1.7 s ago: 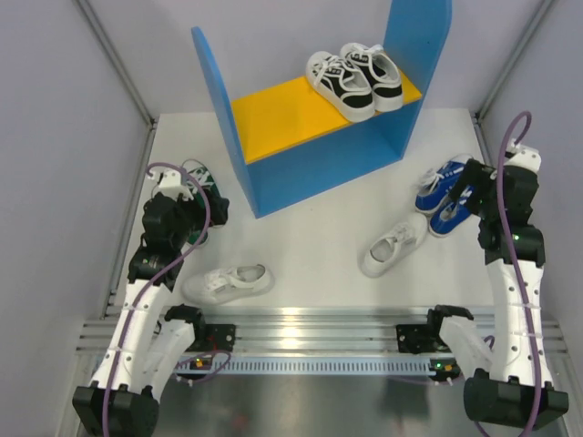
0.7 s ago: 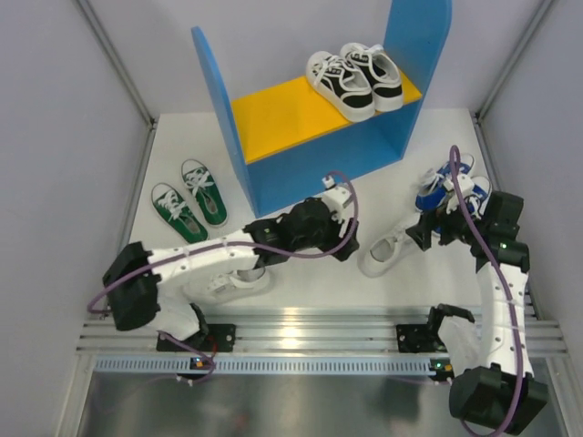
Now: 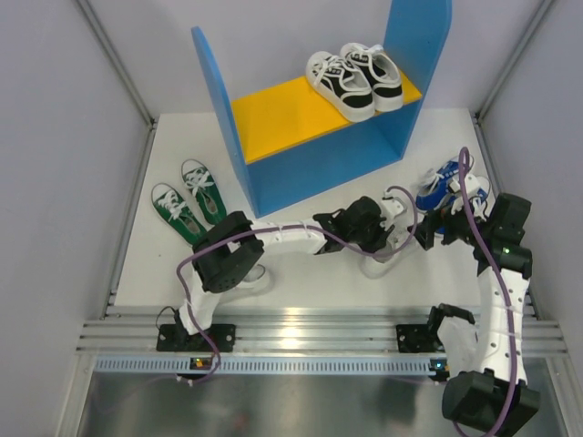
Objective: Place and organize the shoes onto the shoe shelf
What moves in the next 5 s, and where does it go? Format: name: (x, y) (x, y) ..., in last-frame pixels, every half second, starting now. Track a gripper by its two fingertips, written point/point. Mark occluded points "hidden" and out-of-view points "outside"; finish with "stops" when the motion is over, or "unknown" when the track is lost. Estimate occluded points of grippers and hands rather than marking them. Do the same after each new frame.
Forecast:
white sneaker: (392, 246) (379, 237) (368, 226) (362, 214) (364, 209) (369, 199) (374, 188) (364, 160) (360, 143) (361, 144) (361, 149)
robot's left gripper: (381, 242)/(385, 247) (365, 243)/(365, 243) (359, 232)/(359, 232) (354, 219)/(354, 219) (356, 218)/(356, 218) (356, 226)/(372, 220) (330, 227)/(353, 231) (283, 250)/(305, 262) (274, 254)/(295, 265) stops
robot's right gripper: (409, 227)/(436, 211) (408, 228)/(433, 212) (375, 225)/(395, 212) (370, 220)/(392, 208) (372, 218)/(379, 215) (385, 209)/(386, 209) (391, 184)/(392, 184) (382, 156)/(382, 156) (372, 138)/(373, 137) (370, 137)/(371, 137) (366, 141)/(367, 141)

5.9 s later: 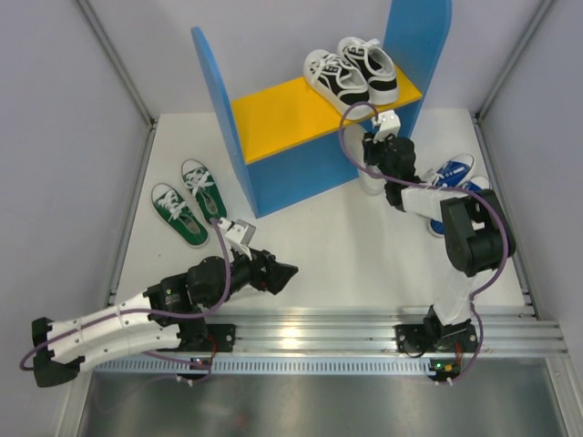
robot's left gripper: (275, 257)/(297, 268) (277, 259)/(297, 270) (273, 256)/(294, 268) (268, 257)/(287, 268) (266, 256)/(287, 267) (266, 256)/(288, 267) (267, 257)/(288, 267) (268, 258)/(289, 267) (264, 260)/(285, 264) (248, 269)/(257, 260) (227, 272)/(243, 252)
robot's right gripper: (364, 141)/(374, 138) (366, 144)/(391, 129) (376, 190)/(392, 179) (377, 194)/(391, 190) (380, 181)/(387, 179) (383, 175)/(385, 174) (377, 168)/(379, 167) (381, 164)/(383, 164) (381, 165)/(384, 164) (376, 188)/(387, 179) (380, 204)/(393, 189)

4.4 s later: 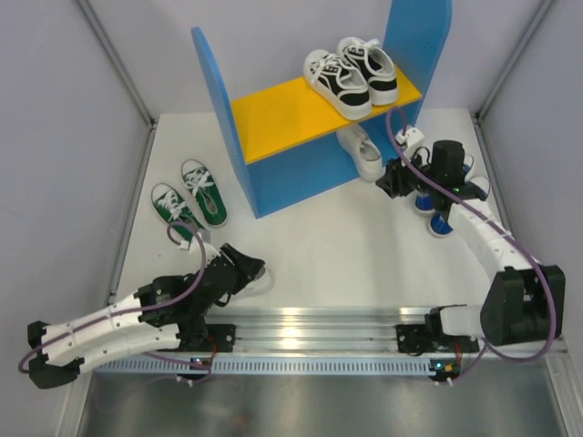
white sneaker: (228, 283) (228, 283) (228, 283) (228, 280) (227, 280) (263, 268) (323, 252) (339, 223) (334, 187) (331, 169) (332, 172)
robot's left gripper: (251, 270)/(262, 261) (228, 272)/(244, 252) (239, 264)/(246, 243) (242, 261)/(243, 258) (243, 261)/(243, 261) (283, 269)/(283, 269) (335, 266)/(335, 266) (351, 229)/(351, 229) (347, 198)/(347, 198) (345, 177)/(345, 177) (344, 179)/(360, 178)
robot's right gripper: (376, 182)/(386, 175) (380, 203)/(393, 189) (384, 205)/(398, 190) (387, 205)/(400, 191) (388, 204)/(402, 190) (386, 211)/(399, 195) (395, 211)/(411, 195) (402, 210)/(418, 195) (407, 209)/(425, 194) stops

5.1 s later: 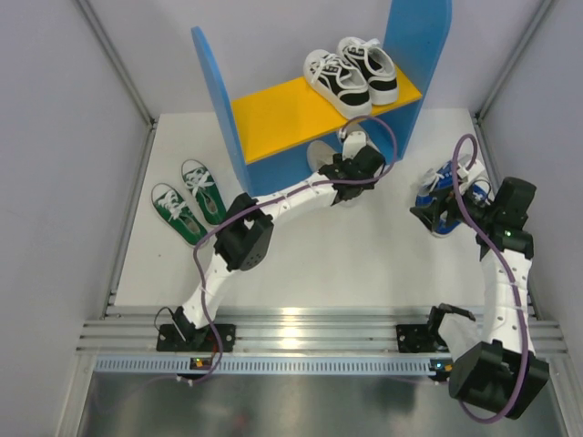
white sneaker: (332, 173) (332, 173) (332, 173) (332, 173) (333, 171) (336, 167) (338, 163) stops
robot's left gripper: (345, 180)/(363, 179) (350, 177)/(372, 182) (307, 232)/(330, 247) (269, 252)/(290, 262) (266, 254)/(289, 263) (267, 255)/(289, 263) (267, 256)/(290, 264) (268, 256)/(291, 264) (268, 254)/(291, 262) (244, 240)/(275, 243) (210, 230)/(238, 222)
robot's right gripper: (412, 207)/(430, 193) (403, 228)/(417, 207) (367, 223)/(382, 200) (343, 198)/(362, 181) (344, 187)/(349, 183) (350, 179)/(353, 176) (353, 172)/(356, 170) (352, 170)/(358, 165) (351, 170)/(369, 154) (352, 207)/(364, 180) (380, 237)/(393, 208)

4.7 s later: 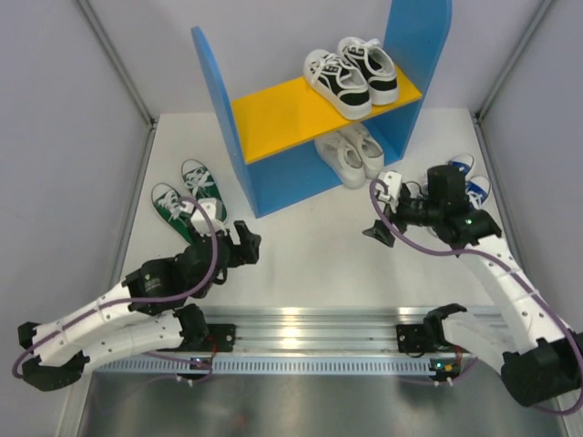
green sneaker with white laces: (204, 192) (204, 192) (204, 192) (204, 192) (209, 204) (223, 224) (249, 252) (259, 255) (299, 238) (330, 221) (332, 209)
robot's left gripper: (228, 237)/(258, 236) (201, 231)/(225, 221) (197, 209)/(208, 202) (200, 204)/(202, 204) (191, 195)/(191, 195) (221, 244)/(221, 244) (239, 263)/(239, 263) (247, 264)/(247, 264) (300, 252)/(300, 252) (325, 233)/(325, 233) (327, 222)/(327, 222)
robot's right gripper: (364, 230)/(374, 199) (382, 238)/(395, 209) (382, 238)/(395, 209) (382, 238)/(395, 209) (387, 236)/(401, 208) (390, 244)/(400, 213) (382, 251)/(389, 221) (374, 252)/(380, 223) (368, 242)/(379, 218) (341, 224)/(363, 211) (336, 228)/(354, 217)

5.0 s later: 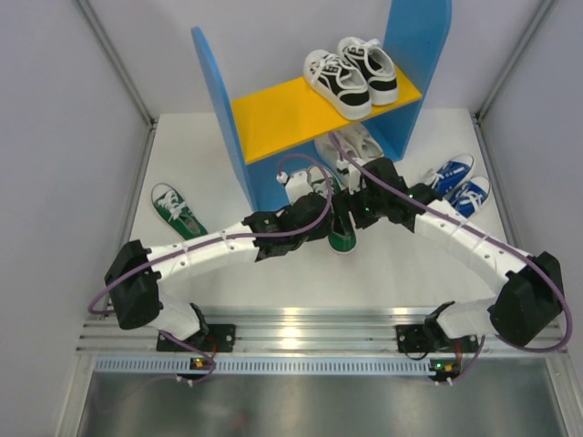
green sneaker with white laces: (332, 209) (332, 207) (331, 203) (324, 192) (315, 179) (312, 183) (312, 186) (312, 186) (312, 186) (310, 185) (305, 179)
robot's left gripper: (327, 223)/(327, 223) (328, 221)/(328, 221) (329, 225)/(349, 227) (265, 249)/(284, 255) (246, 257)/(267, 263) (246, 257)/(267, 263) (245, 257)/(266, 262) stops
robot's right gripper: (336, 228)/(355, 217) (346, 214)/(346, 214) (353, 205)/(354, 205) (345, 193)/(345, 192) (334, 179)/(334, 179) (321, 179)/(331, 175) (315, 187)/(336, 163) (336, 215)/(344, 193) (336, 207)/(342, 197) (333, 201)/(334, 200) (320, 191)/(321, 191)

